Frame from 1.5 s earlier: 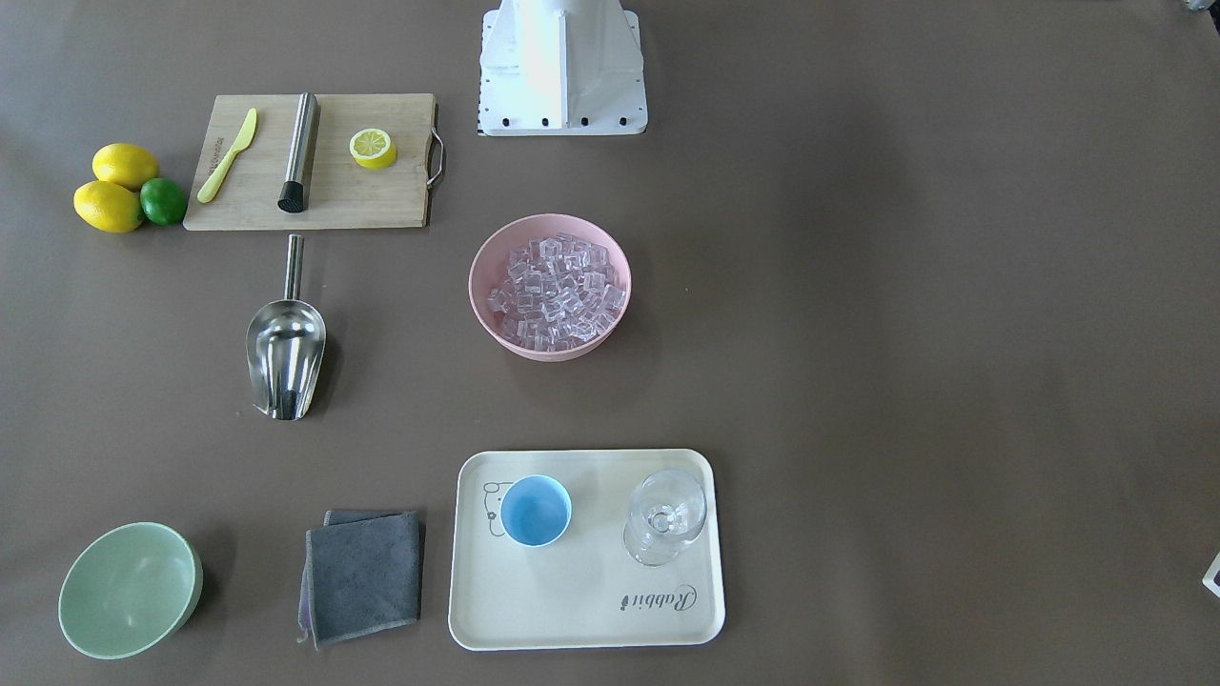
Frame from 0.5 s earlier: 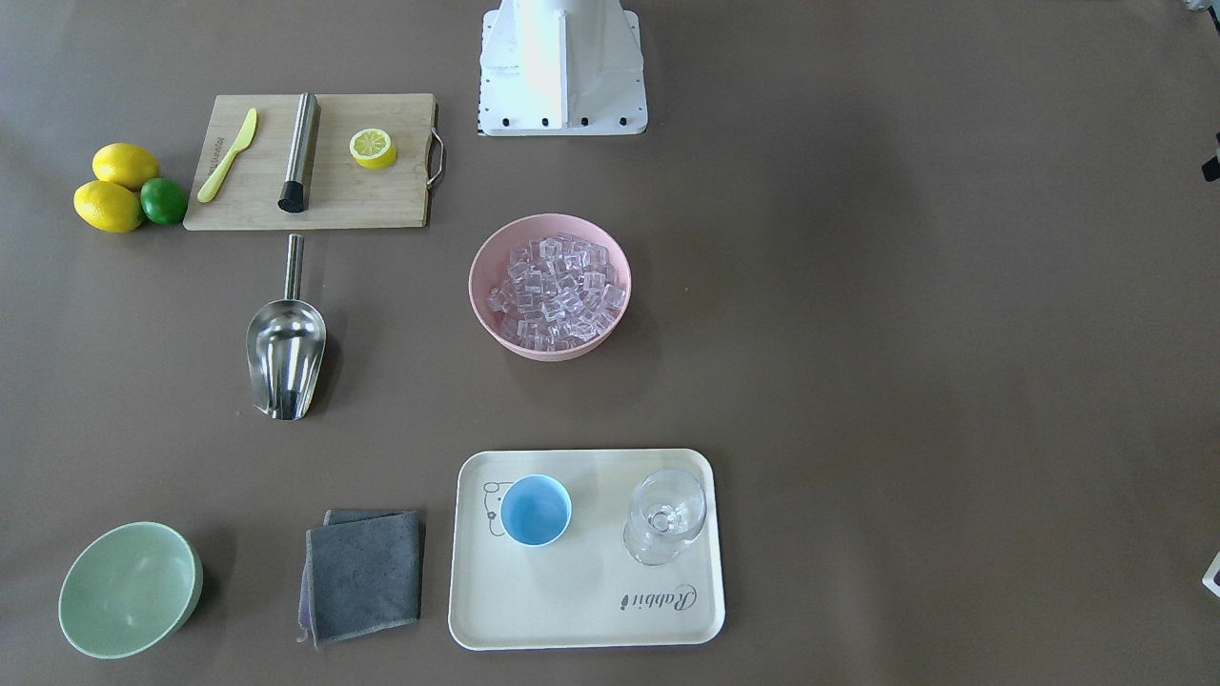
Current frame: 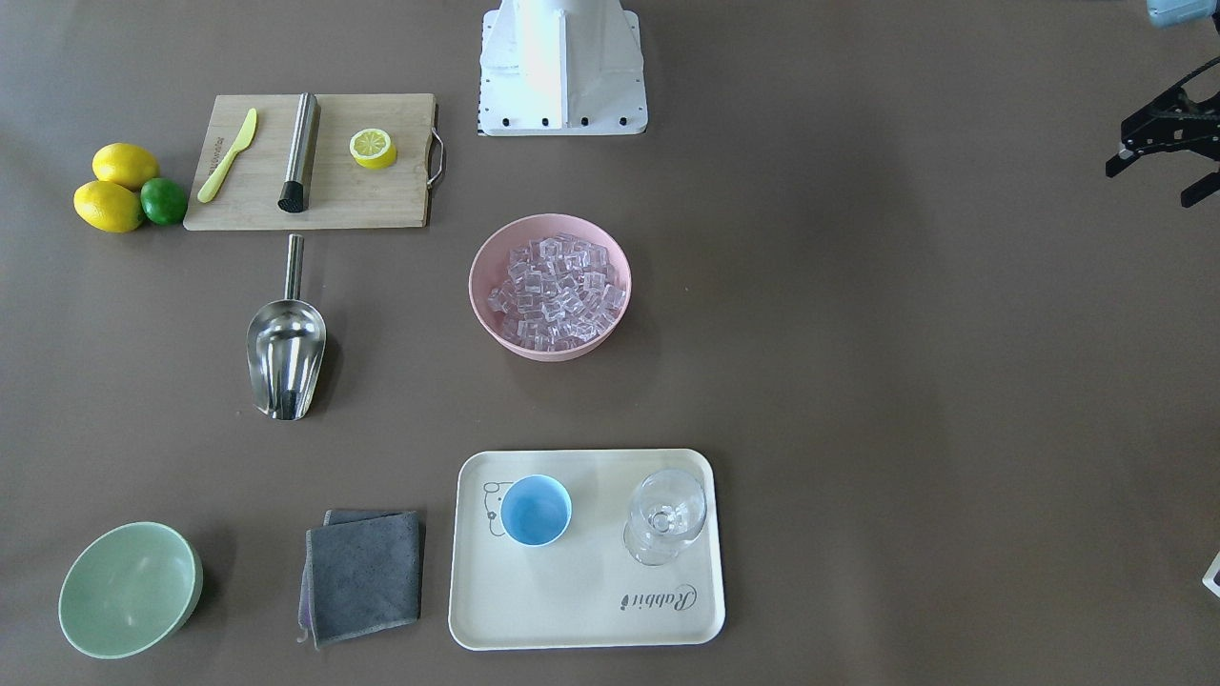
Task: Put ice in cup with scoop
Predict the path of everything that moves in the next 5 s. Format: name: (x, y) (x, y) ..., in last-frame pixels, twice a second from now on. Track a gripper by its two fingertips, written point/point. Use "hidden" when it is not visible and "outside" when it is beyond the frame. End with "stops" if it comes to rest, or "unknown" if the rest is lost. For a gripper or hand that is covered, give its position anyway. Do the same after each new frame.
robot's left gripper: (1179, 200)/(1110, 172) (1047, 227)/(992, 178) (957, 240)/(920, 183) (892, 241)/(866, 180) (855, 227)/(831, 168) (822, 233)/(800, 176) (772, 243)/(755, 186) (753, 254)/(739, 199) (713, 255)/(700, 206) (693, 245)/(681, 197) (695, 254)/(682, 205)
robot's right gripper: outside outside outside (131, 231)/(52, 233) (257, 230)/(183, 232) (302, 249)/(232, 252) (314, 258)/(247, 262) (323, 261)/(258, 266) (323, 262)/(261, 267) (320, 262)/(271, 266) (305, 266)/(289, 267)

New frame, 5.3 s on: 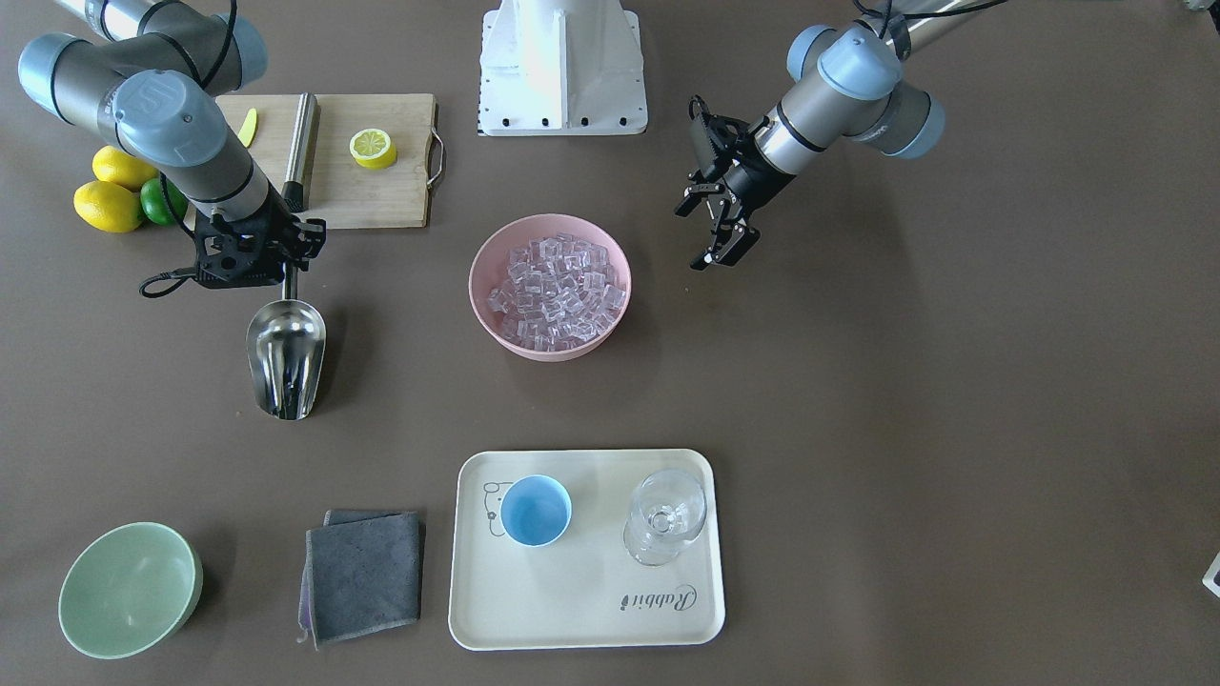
metal scoop: (286, 337) (249, 344) (211, 350) (199, 335) (206, 304) (214, 272) (291, 238) (383, 203) (444, 185) (453, 194) (463, 203)
robot's left gripper: (694, 269)/(679, 220) (674, 283)/(659, 234) (669, 284)/(655, 235) (665, 285)/(651, 236) (660, 297)/(645, 249) (660, 302)/(644, 255) (656, 304)/(640, 256) stops
robot's right gripper: (305, 266)/(290, 267) (306, 257)/(291, 258) (251, 266)/(233, 268) (189, 275)/(170, 282) (180, 251)/(165, 262) (144, 200)/(129, 212) (221, 138)/(208, 152) (316, 120)/(306, 135) (351, 109)/(340, 123) (374, 127)/(363, 140) (384, 127)/(374, 139)

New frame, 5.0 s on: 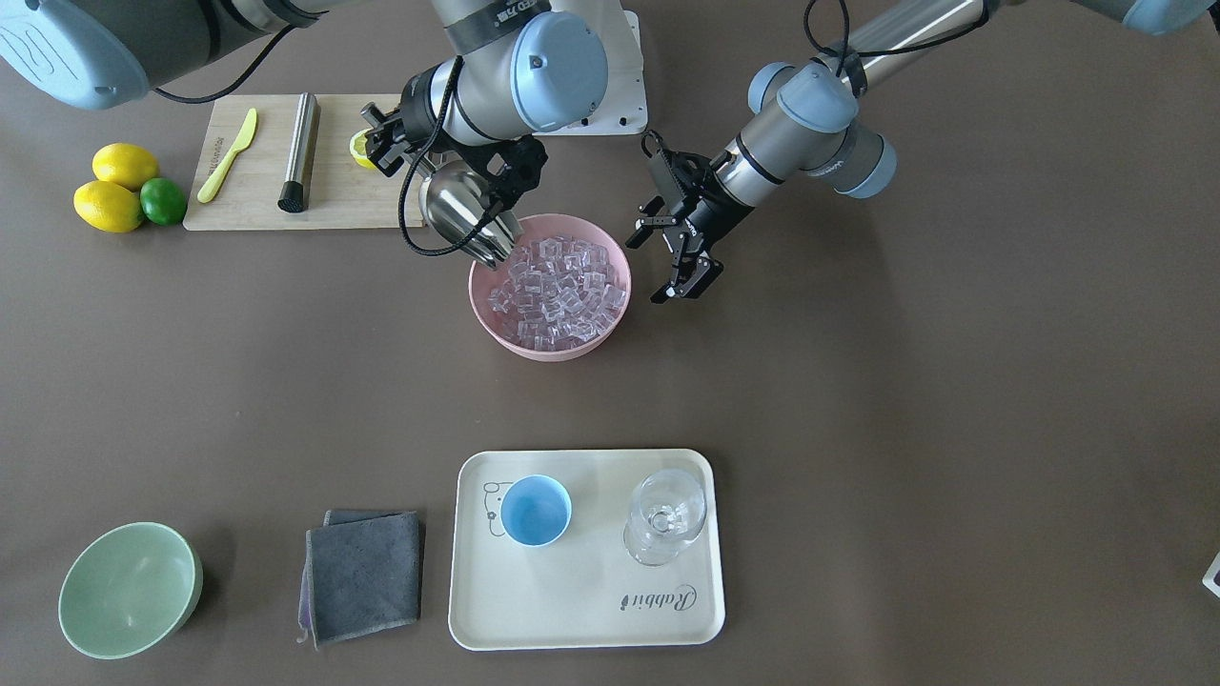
metal scoop: (463, 204) (474, 212) (485, 220) (497, 231) (508, 241) (513, 250) (517, 259) (528, 262) (540, 262) (550, 255) (559, 248)
clear ice cube: (597, 320) (597, 320) (597, 320) (600, 320) (602, 320) (646, 364) (694, 412) (707, 425) stops
clear ice cube: (589, 305) (589, 305) (589, 305) (593, 305) (596, 305) (602, 309) (608, 313) (643, 357) (684, 410) stops
clear ice cube: (576, 322) (576, 322) (576, 322) (579, 322) (581, 322) (586, 323) (591, 324) (613, 351) (639, 385) stops
clear ice cube: (593, 282) (595, 282) (597, 282) (601, 282) (606, 282) (612, 285) (618, 289) (622, 285) (625, 279) (627, 274) (630, 268)
clear ice cube: (576, 261) (578, 261) (580, 261) (585, 263) (591, 265) (597, 267) (603, 270) (611, 266) (620, 260) (622, 250) (624, 241)
clear ice cube: (572, 290) (574, 290) (576, 290) (582, 290) (588, 290) (595, 290) (601, 291) (608, 286) (614, 277) (618, 266) (623, 256)
portion of clear ice cubes: (549, 284) (551, 286) (553, 288) (560, 290) (566, 291) (573, 292) (580, 293) (587, 287) (595, 277) (595, 266) (593, 255)
robot's right gripper: (385, 127)/(375, 139) (396, 131)/(385, 143) (410, 146)/(400, 157) (427, 161)/(417, 173) (440, 177)/(430, 189) (449, 195)/(440, 207) (446, 216)/(438, 228) (447, 228)/(440, 240) (458, 245)/(453, 257) (467, 248)/(463, 260) (470, 242)/(466, 254)

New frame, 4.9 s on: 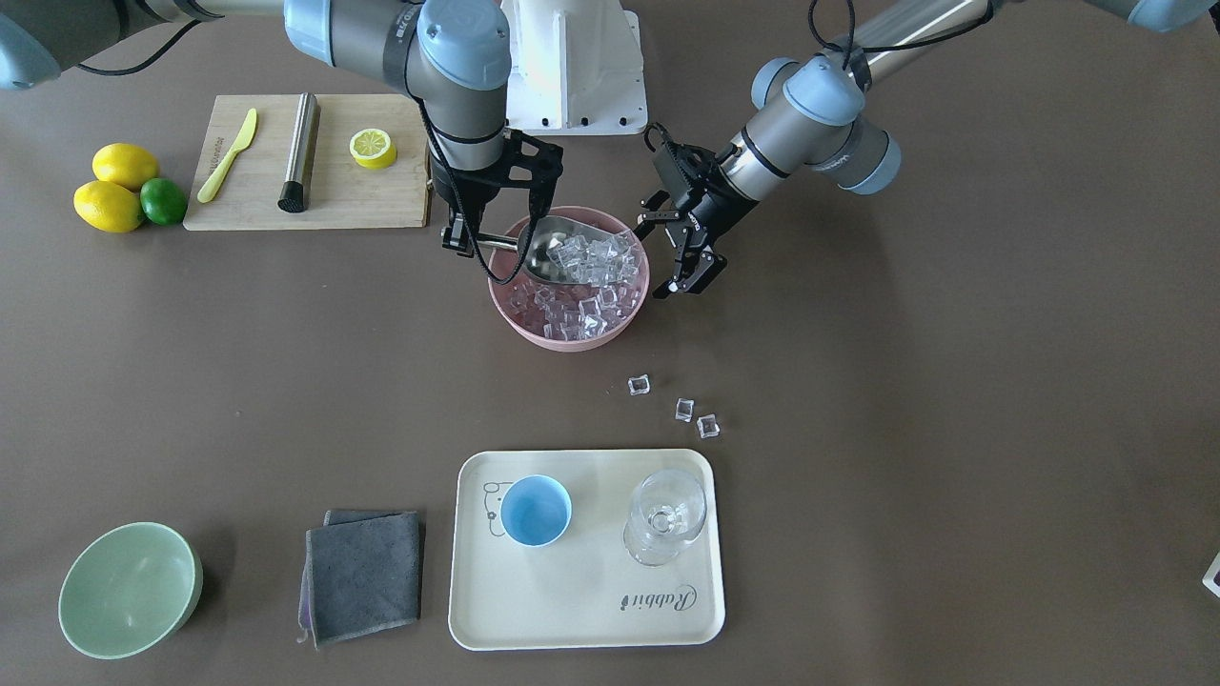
metal scoop: (559, 250) (562, 239) (564, 227) (563, 220) (554, 228) (513, 252) (470, 277) (435, 304) (436, 337) (437, 371) (446, 401)
clear ice cube: (629, 269) (636, 263) (657, 263) (673, 263) stops
clear ice cube: (623, 242) (627, 235) (635, 213) (646, 201) (664, 219) stops
clear ice cube: (621, 257) (628, 250) (648, 247) (676, 246) (721, 248) stops
portion of clear ice cubes: (595, 257) (588, 247) (588, 232) (587, 224) (578, 235) (537, 263) (493, 293) (457, 323) (453, 358) (449, 393) (454, 424)
robot's left gripper: (657, 298)/(633, 247) (657, 297)/(634, 247) (660, 300)/(636, 249) (665, 300)/(641, 249) (675, 295)/(650, 244) (685, 290)/(659, 239) (707, 275)/(680, 225) (747, 260)/(716, 211) (855, 252)/(813, 205) (991, 251)/(939, 206) (1092, 250)/(1026, 216)
robot's right gripper: (470, 242)/(466, 254) (475, 238)/(472, 251) (485, 219)/(482, 232) (475, 216)/(473, 229) (465, 222)/(462, 236) (438, 228)/(434, 243) (386, 237)/(377, 251) (363, 237)/(350, 250) (364, 245)/(349, 256) (389, 286)/(372, 295) (416, 304)/(398, 311)

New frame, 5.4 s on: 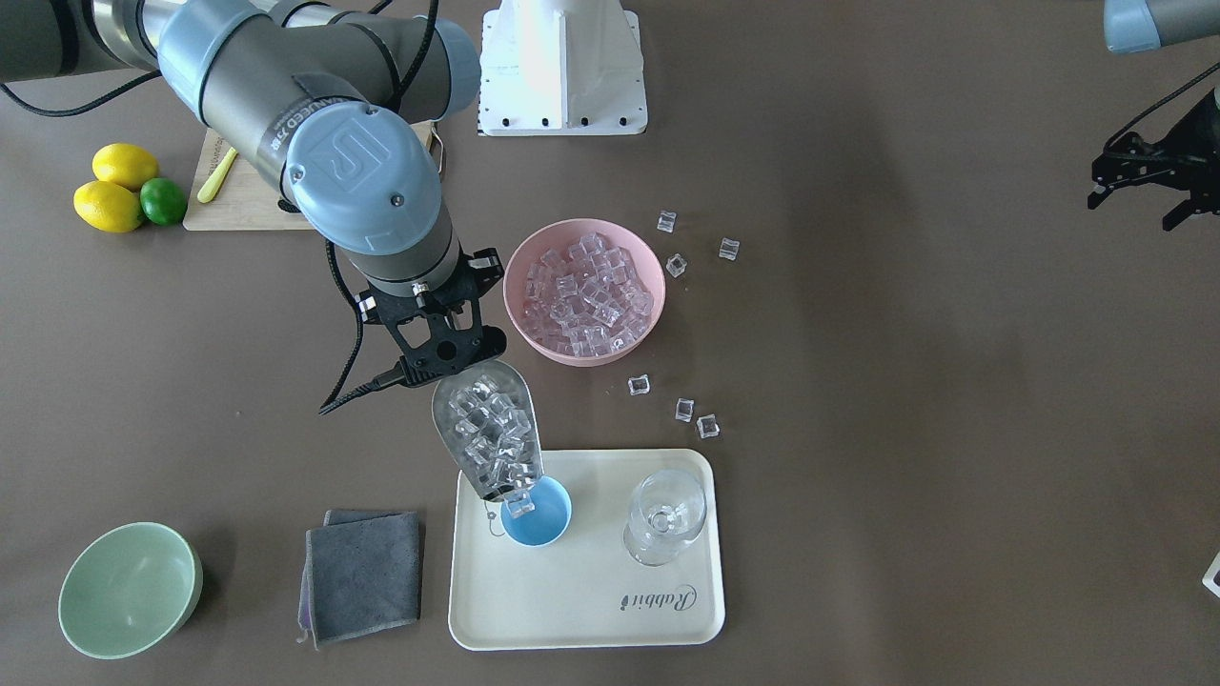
metal scoop: (482, 415) (490, 413) (498, 411) (504, 408) (507, 401) (503, 399) (499, 397) (485, 390) (427, 359) (370, 328) (301, 313)
portion of clear ice cubes: (492, 436) (500, 438) (509, 439) (517, 440) (524, 440) (529, 465) (534, 492) (538, 514) stops
robot's left gripper: (1162, 226)/(1093, 206) (1216, 193)/(1151, 187) outside/(1175, 184) outside/(1178, 189) outside/(1172, 190) outside/(1174, 190) outside/(1187, 197) stops
robot's right gripper: (454, 306)/(437, 313) (469, 307)/(451, 313) (472, 298)/(454, 304) (483, 288)/(465, 294) (482, 278)/(464, 284) (477, 274)/(458, 281) (475, 276)/(456, 282) (474, 277)/(455, 283) (466, 274)/(447, 280) (370, 228)/(352, 234) (279, 192)/(260, 196)

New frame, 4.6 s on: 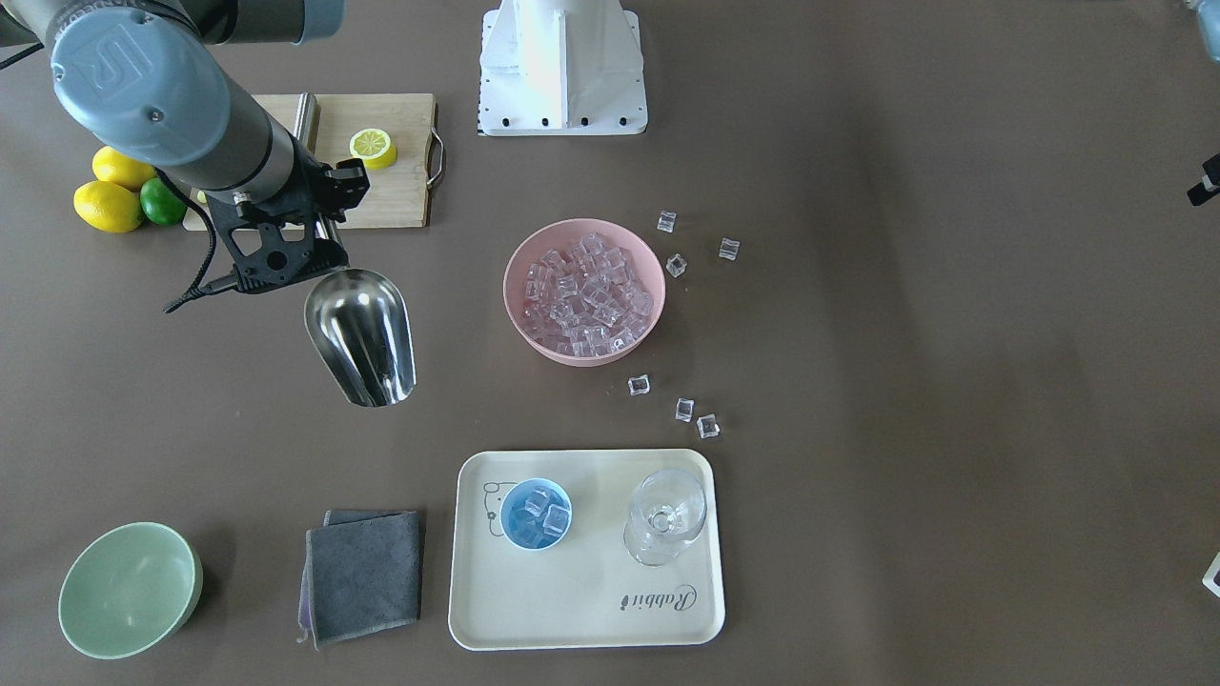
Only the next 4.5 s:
metal scoop: (355, 320) (282, 310) (214, 302) (197, 311) (181, 319) (216, 323) (256, 326) (260, 325) stops
robot's right gripper: (341, 215)/(323, 221) (262, 188)/(244, 191) (213, 207)/(195, 210) (186, 223)/(169, 225) (206, 236)/(189, 236) (254, 249)/(239, 251) (279, 254)/(265, 255) (285, 254)/(271, 255) (288, 253)/(274, 254) (309, 242)/(260, 249)

